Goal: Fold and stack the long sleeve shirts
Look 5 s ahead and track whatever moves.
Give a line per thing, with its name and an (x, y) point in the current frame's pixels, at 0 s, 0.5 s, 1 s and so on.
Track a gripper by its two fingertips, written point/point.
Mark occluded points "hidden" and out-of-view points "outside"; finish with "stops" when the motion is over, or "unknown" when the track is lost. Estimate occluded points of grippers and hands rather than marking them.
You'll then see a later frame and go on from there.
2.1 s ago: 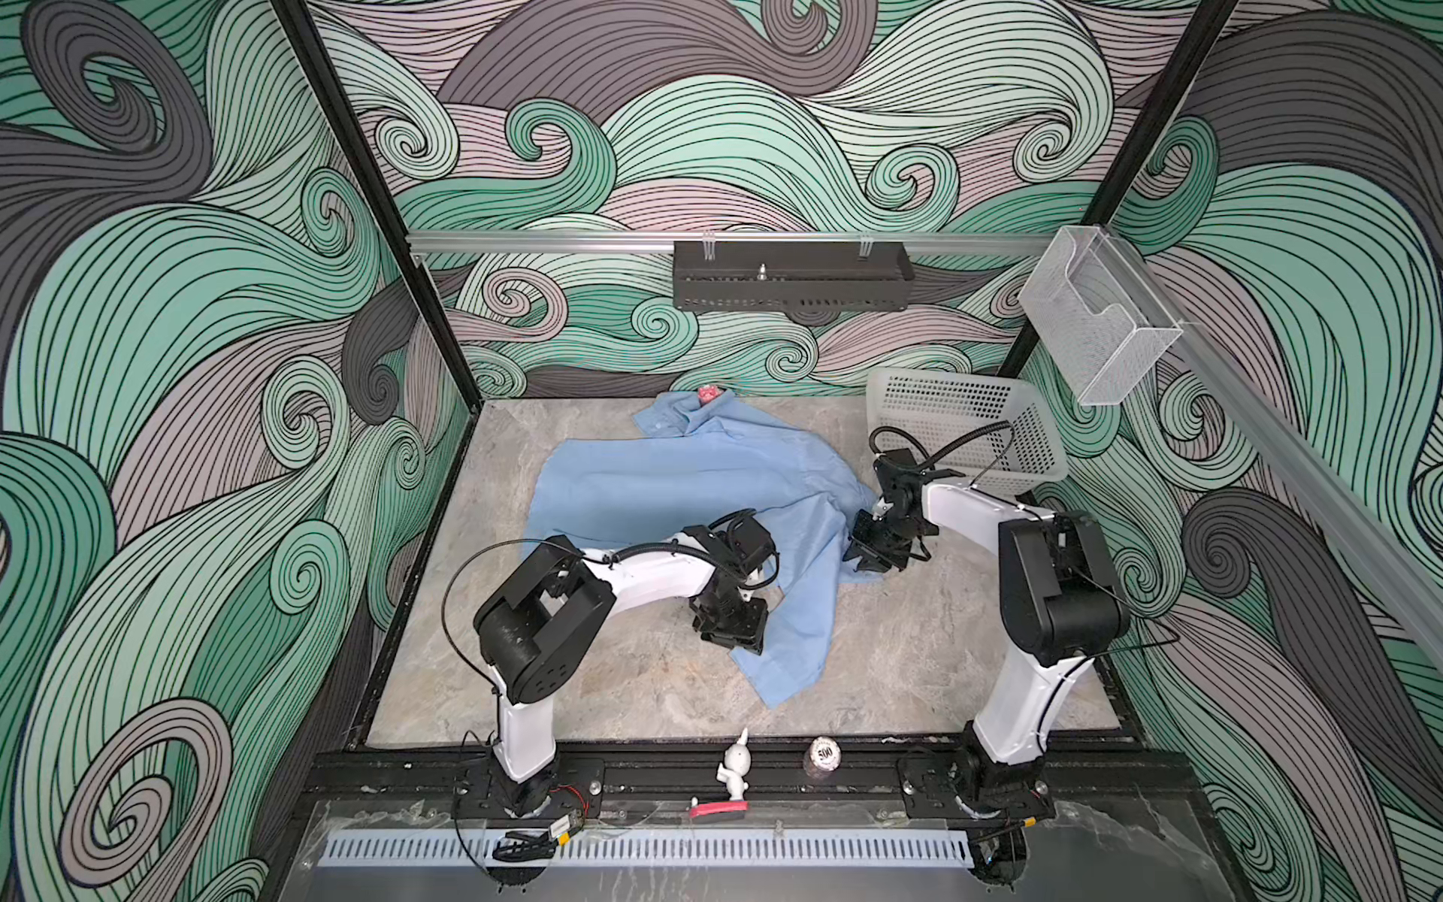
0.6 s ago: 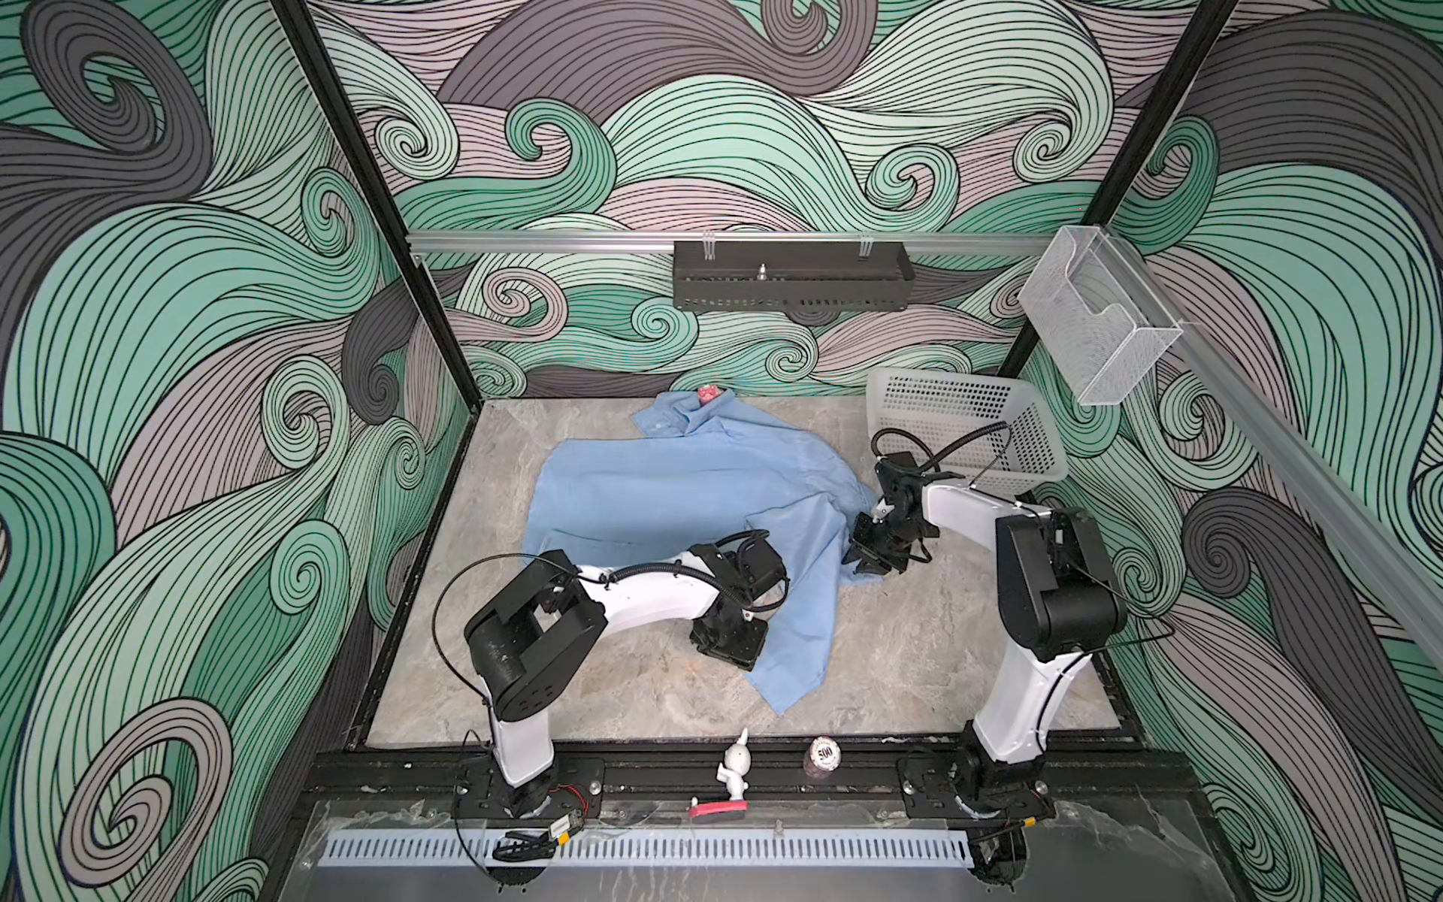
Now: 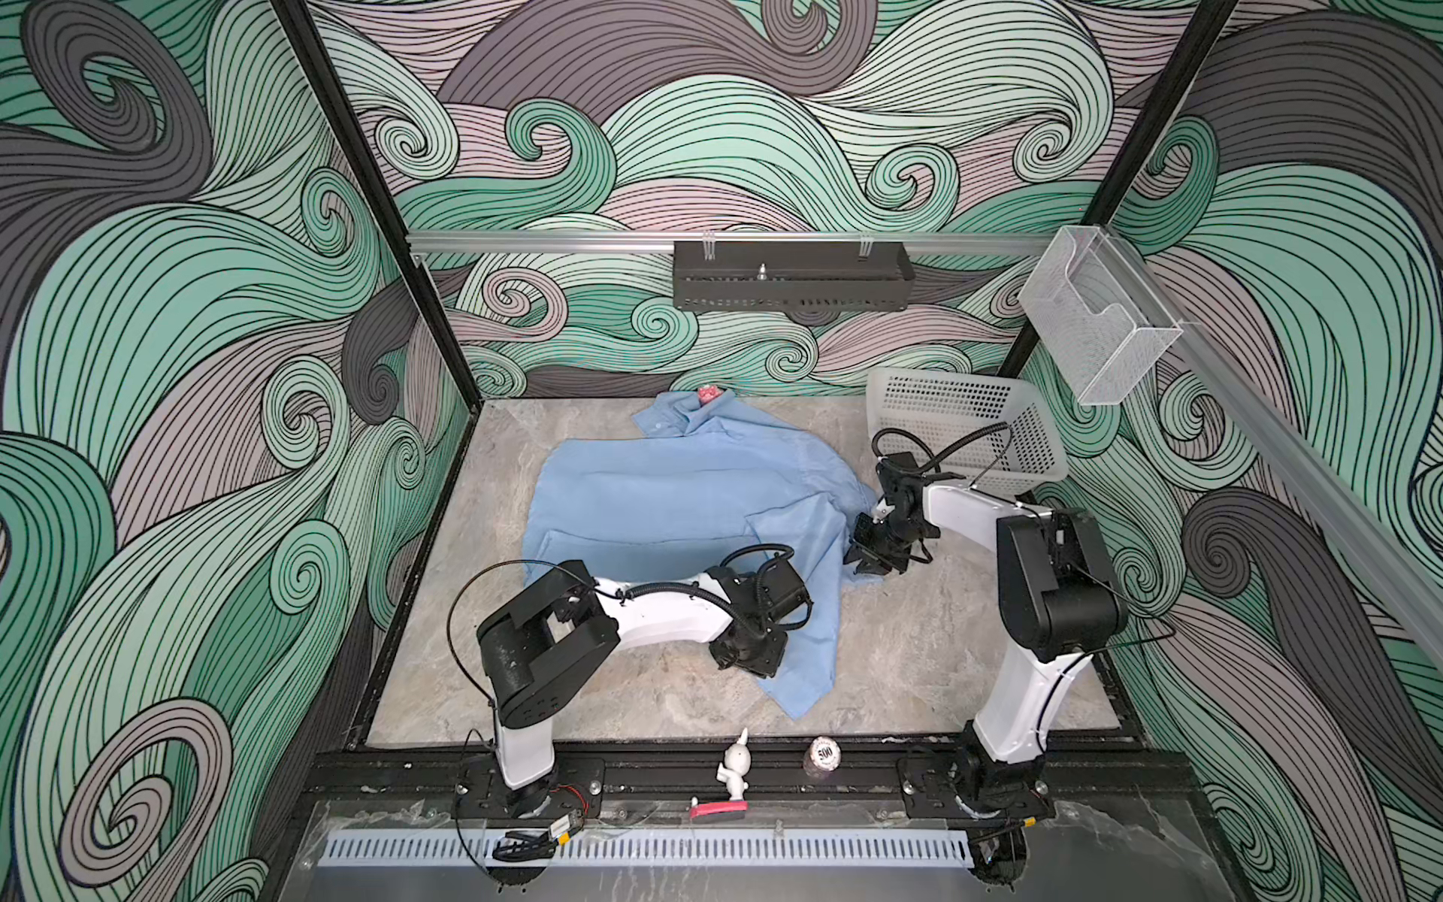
robot's left gripper: (752, 663)/(766, 669) (755, 663)/(755, 663) (695, 556)/(695, 556) (671, 403)/(671, 404) (646, 341)/(647, 341) (600, 408)/(601, 408) (586, 414)/(586, 414) (576, 460)/(576, 460) (560, 499)/(598, 494) (531, 583)/(571, 554) (541, 615)/(569, 583)

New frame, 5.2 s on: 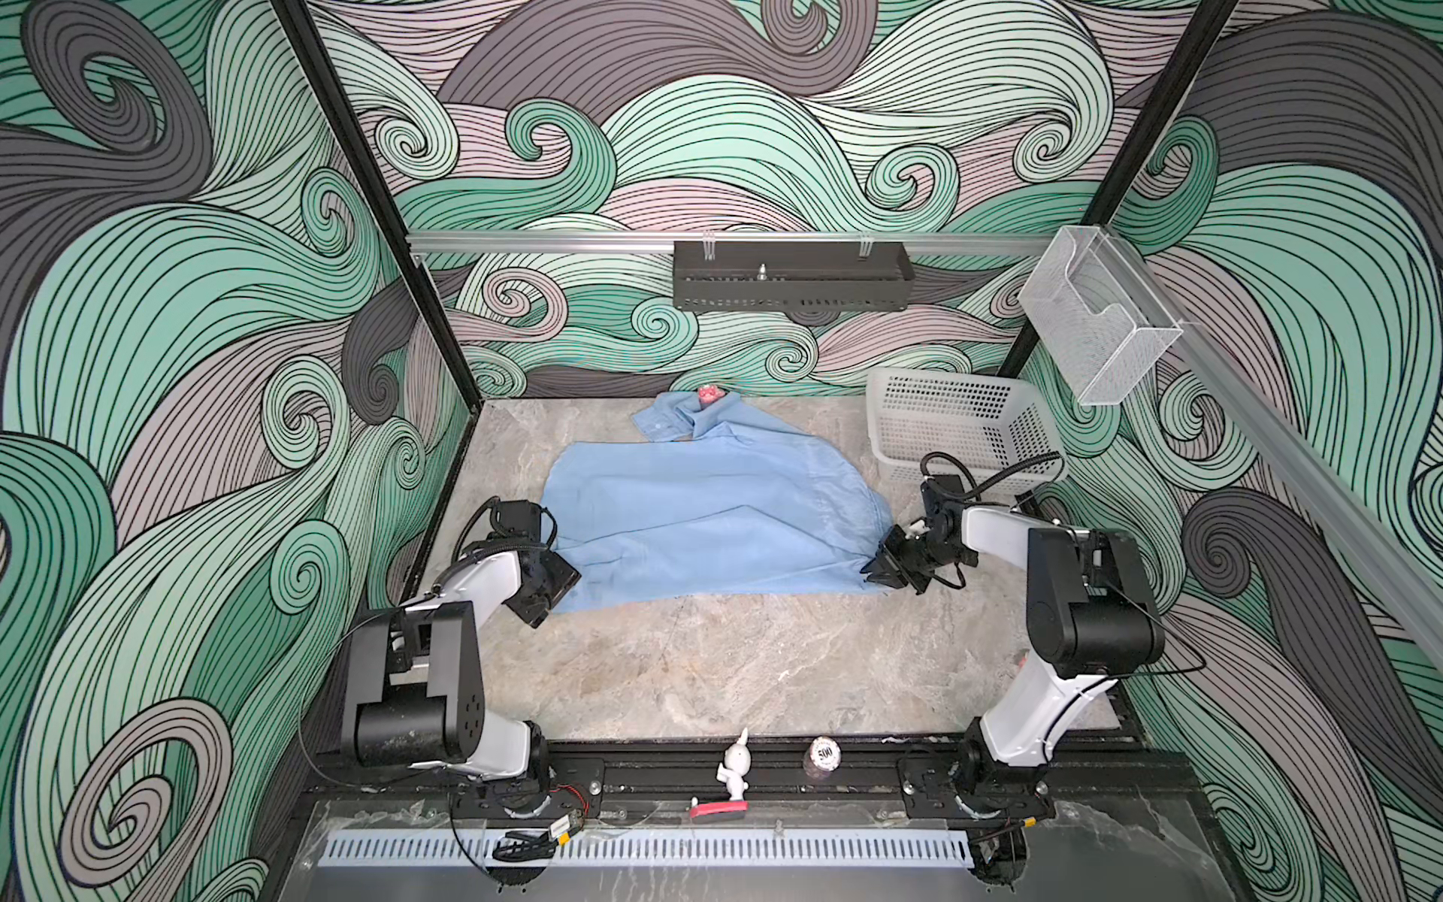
light blue long sleeve shirt: (710, 510) (710, 509) (709, 507) (706, 507) (706, 507) (706, 509) (707, 510) (710, 510) (712, 510) (719, 523) (731, 557)
robot's left gripper: (548, 611)/(572, 584) (567, 595)/(572, 588) (595, 530)/(596, 530) (701, 353)/(701, 353) (703, 388)/(703, 388) (654, 415)/(655, 415) (584, 501)/(584, 501) (562, 529)/(562, 529) (542, 537)/(573, 533) (608, 562)/(626, 554) (594, 618)/(609, 608)
robot's right gripper: (862, 572)/(868, 579) (862, 573)/(868, 580) (862, 573)/(871, 584) (872, 547)/(889, 567) (822, 552)/(829, 559) (824, 564)/(829, 568) (826, 564)/(831, 568) (833, 563)/(837, 567) (832, 566)/(841, 573) (809, 542)/(822, 550) (819, 590)/(832, 598)

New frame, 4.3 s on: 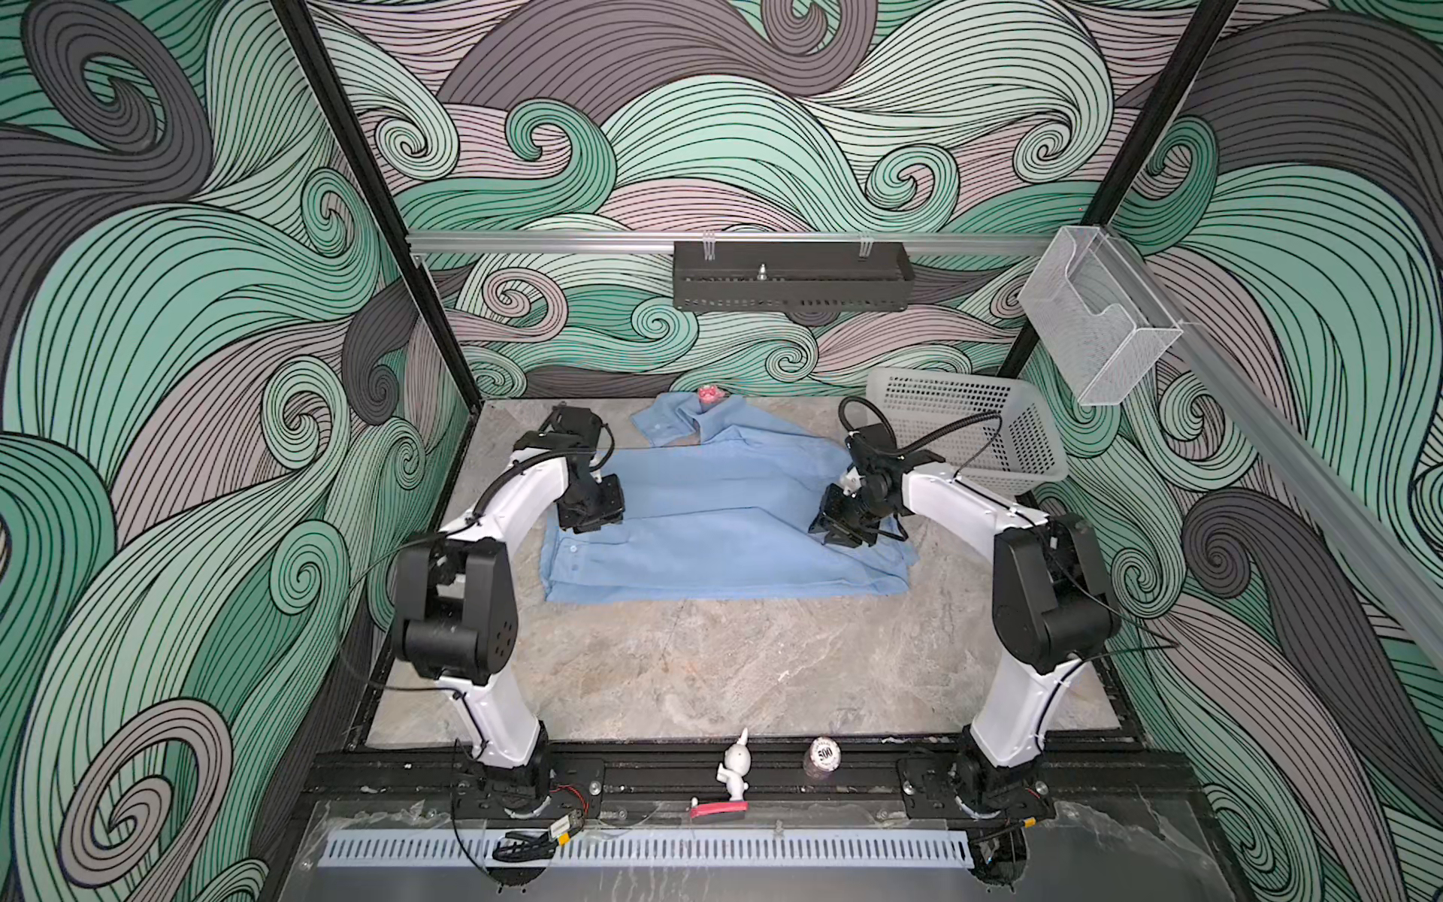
light blue long sleeve shirt: (715, 512) (727, 546) (740, 580) stops
robot's left gripper: (600, 526)/(619, 520) (596, 598)/(612, 589) (584, 640)/(601, 627) (560, 485)/(588, 467) stops
robot's right gripper: (811, 530)/(825, 539) (814, 565)/(827, 573) (832, 631)/(847, 638) (872, 489)/(901, 502) (832, 461)/(856, 468) (788, 467)/(817, 468) (808, 462)/(809, 462) (806, 430)/(830, 430) (782, 462)/(813, 462) (795, 465)/(797, 465) (828, 421)/(829, 421)

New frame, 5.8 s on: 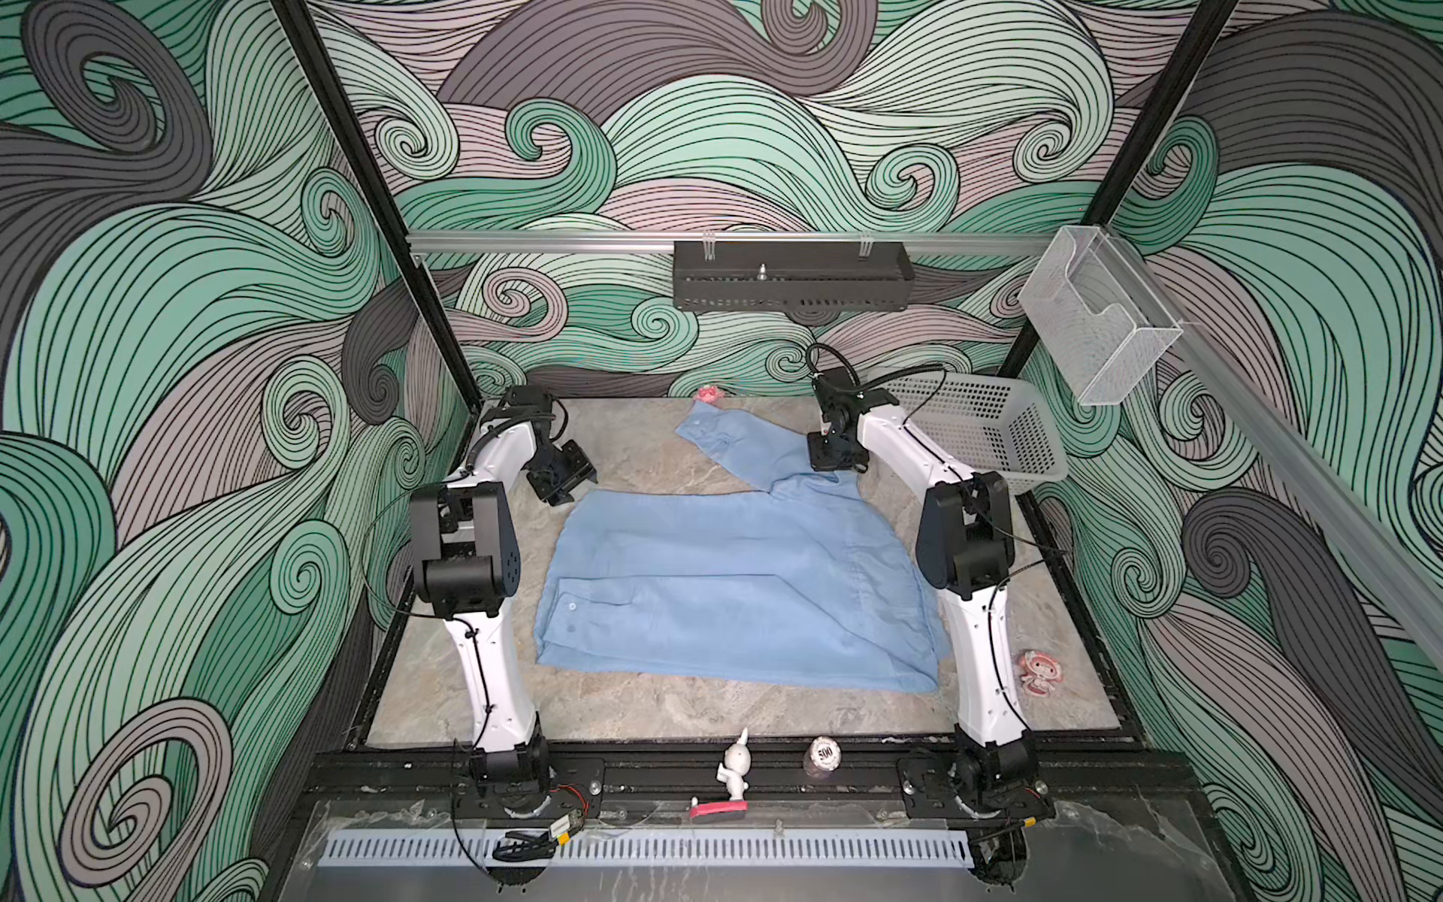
light blue long sleeve shirt: (742, 575) (742, 575) (742, 574) (735, 568) (724, 569) (722, 581) (724, 589) stops
robot's left gripper: (574, 498)/(595, 480) (584, 498)/(604, 486) (598, 498)/(598, 497) (587, 460)/(587, 460) (571, 493)/(571, 492) (561, 515)/(561, 515) (558, 545)/(559, 545) (554, 551)/(554, 551) (541, 557)/(558, 552) (584, 534)/(600, 527) (563, 589)/(578, 582)
robot's right gripper: (827, 464)/(831, 463) (823, 464)/(828, 463) (823, 476)/(828, 475) (825, 451)/(827, 451) (829, 473)/(829, 473) (852, 516)/(853, 516) (858, 558)/(859, 558) (863, 579)/(863, 579) (848, 589)/(856, 588) (819, 563)/(840, 562) (827, 597)/(840, 597)

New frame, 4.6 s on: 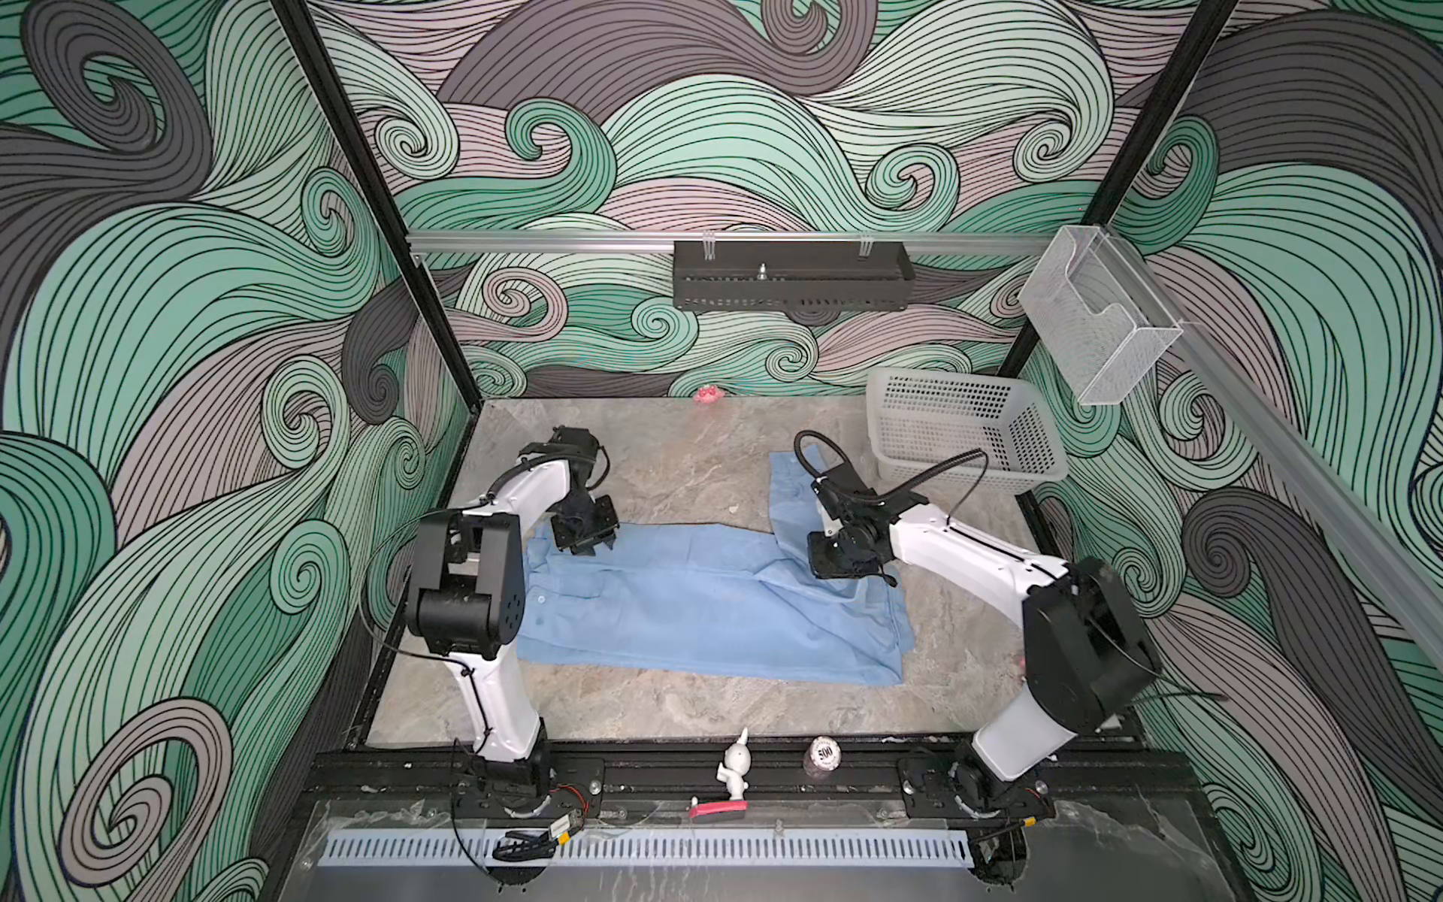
robot's left gripper: (594, 553)/(609, 546) (563, 589)/(577, 581) (581, 520)/(604, 510) (577, 514)/(601, 503) (573, 511)/(597, 501) (576, 502)/(600, 493) (593, 503)/(616, 498) (609, 553)/(632, 543) (675, 603)/(696, 571) (707, 598)/(720, 555) (727, 599)/(734, 568)
robot's right gripper: (812, 569)/(830, 568) (828, 596)/(841, 596) (822, 505)/(861, 507) (774, 487)/(809, 486) (787, 485)/(788, 485) (796, 434)/(796, 434) (788, 506)/(788, 506) (756, 598)/(756, 598) (758, 581)/(759, 580) stops

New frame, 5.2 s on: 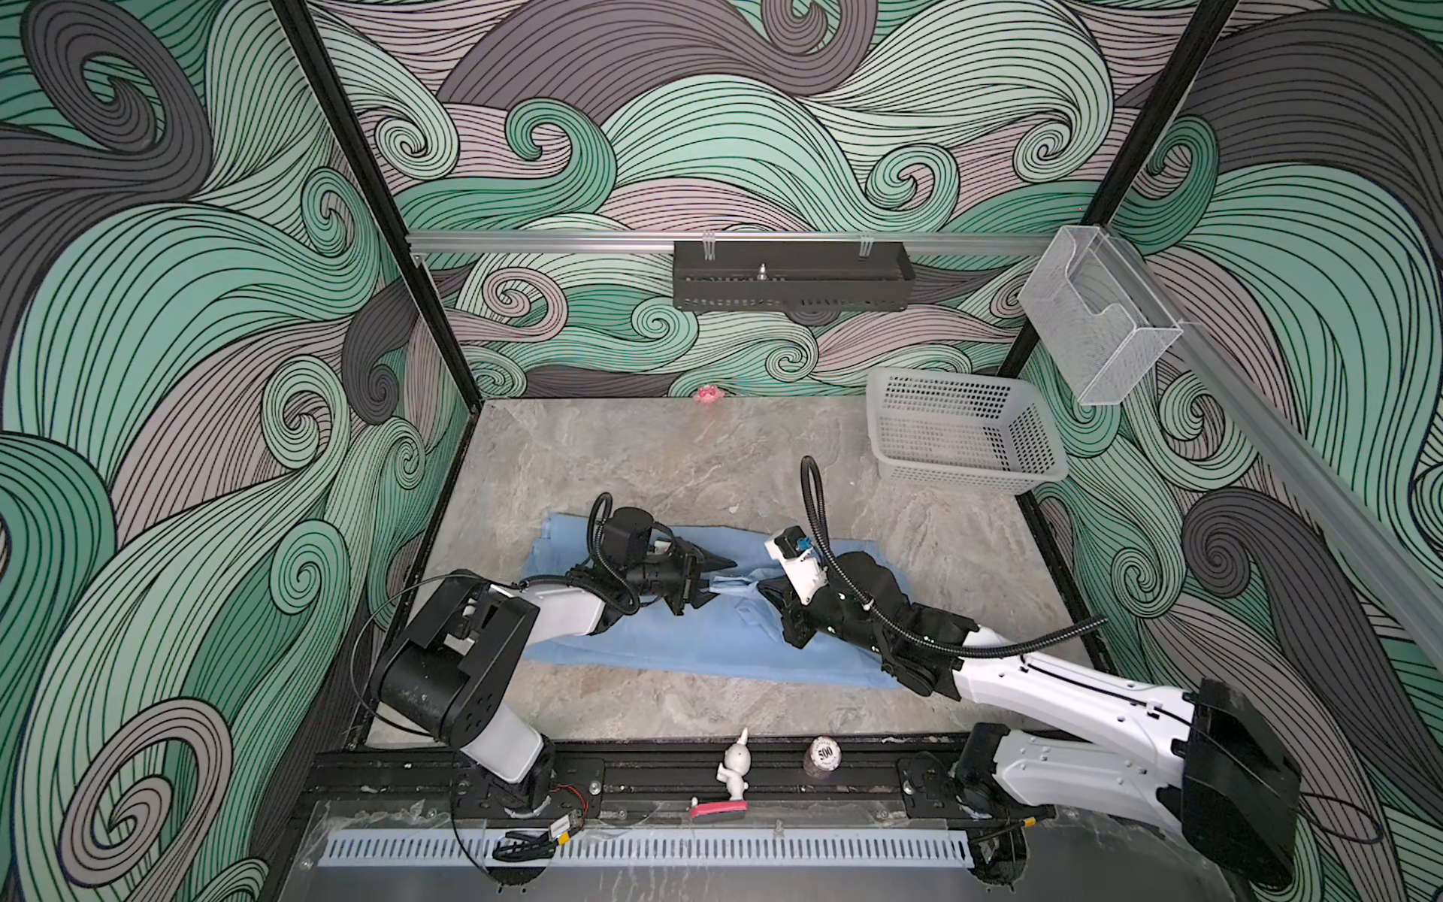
robot's left gripper: (732, 585)/(736, 566) (731, 569)/(732, 569) (702, 567)/(702, 567) (686, 660)/(686, 660) (691, 667)/(691, 667) (704, 627)/(704, 628) (680, 564)/(680, 564) (611, 515)/(611, 515) (575, 524)/(576, 524) (566, 529)/(567, 529) (559, 543)/(560, 543)
robot's right gripper: (758, 587)/(759, 587) (761, 598)/(781, 578) (828, 558)/(855, 559) (817, 541)/(839, 547) (840, 577)/(855, 582) (846, 579)/(861, 583) (843, 555)/(851, 557) (864, 559)/(865, 560) stops

